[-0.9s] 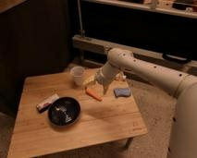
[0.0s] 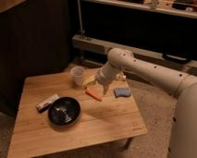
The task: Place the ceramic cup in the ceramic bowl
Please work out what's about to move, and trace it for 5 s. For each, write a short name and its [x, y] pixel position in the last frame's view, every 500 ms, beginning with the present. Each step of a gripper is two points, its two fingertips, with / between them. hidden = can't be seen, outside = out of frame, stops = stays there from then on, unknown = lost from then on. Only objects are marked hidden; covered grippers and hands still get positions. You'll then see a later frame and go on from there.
robot's right gripper: [103, 94]/[84, 87] [103, 94]/[84, 87] [103, 94]/[84, 87] [107, 87]/[88, 81] [110, 66]/[93, 61] [103, 57]/[86, 52] [93, 63]/[75, 61] [92, 66]/[75, 63] [94, 71]/[77, 68] [93, 76]/[77, 74] [88, 80]/[78, 79]

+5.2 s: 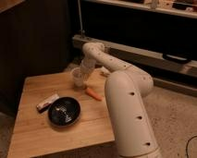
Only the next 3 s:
translucent plastic cup: [78, 77] [76, 78] [74, 80] [70, 90] [67, 100] [65, 102] [64, 104]
robot's right gripper: [86, 80]/[80, 80] [83, 79]/[82, 79] [83, 81]/[82, 81] [76, 92]/[75, 93] [74, 98]/[73, 99] [74, 99]/[66, 103] [78, 97]/[61, 106]

